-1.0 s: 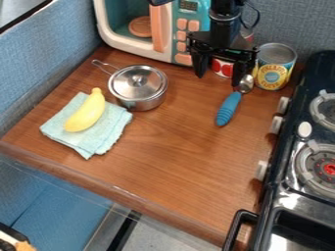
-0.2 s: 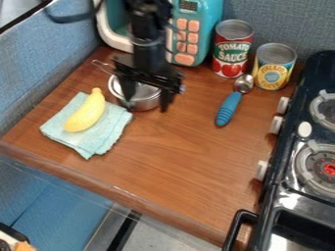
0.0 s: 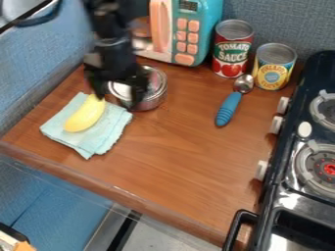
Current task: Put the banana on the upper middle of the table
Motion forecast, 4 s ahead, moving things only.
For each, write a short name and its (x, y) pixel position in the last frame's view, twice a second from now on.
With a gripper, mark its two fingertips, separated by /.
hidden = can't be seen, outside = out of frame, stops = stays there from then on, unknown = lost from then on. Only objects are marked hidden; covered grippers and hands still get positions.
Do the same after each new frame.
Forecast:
yellow banana: (86, 112) (86, 112) (85, 112) (84, 97) (119, 89) (160, 91) (180, 90) (199, 91) (196, 89)
light blue cloth: (87, 125) (87, 125) (87, 125) (96, 127) stops
black robot gripper: (100, 99)/(136, 106) (74, 106)/(106, 114) (78, 114)/(104, 124) (78, 97)/(106, 106) (113, 89)/(140, 98) (154, 91)/(180, 100) (173, 92)/(197, 100) (190, 88)/(216, 95) (189, 79)/(222, 86)

